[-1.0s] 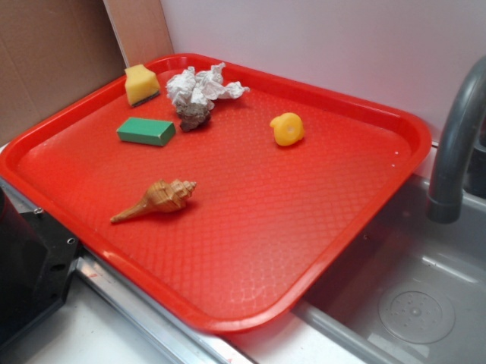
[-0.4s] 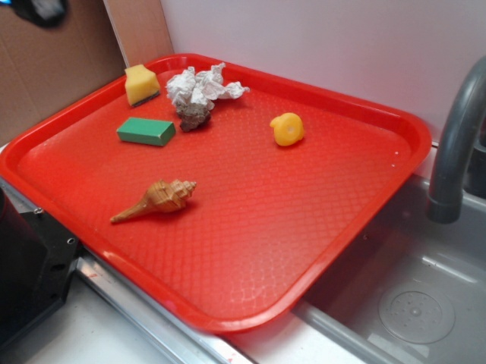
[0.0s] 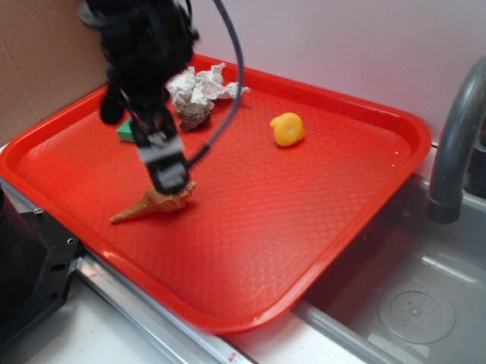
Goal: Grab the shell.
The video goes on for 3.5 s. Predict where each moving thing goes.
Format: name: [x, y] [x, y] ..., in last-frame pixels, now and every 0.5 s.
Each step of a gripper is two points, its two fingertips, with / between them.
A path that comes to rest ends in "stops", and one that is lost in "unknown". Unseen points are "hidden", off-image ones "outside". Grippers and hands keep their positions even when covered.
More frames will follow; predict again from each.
brown spiral seashell: [159, 199] [141, 205] [123, 210] [121, 209] [121, 209] [121, 209] [113, 181] [99, 122]
robot's right gripper: [158, 131]/[175, 174] [198, 196]/[214, 241] [167, 177]/[188, 216] [73, 114]/[115, 133] [71, 159]/[121, 165] [97, 188]/[146, 202] [118, 210]/[156, 222] [102, 107]/[139, 115]

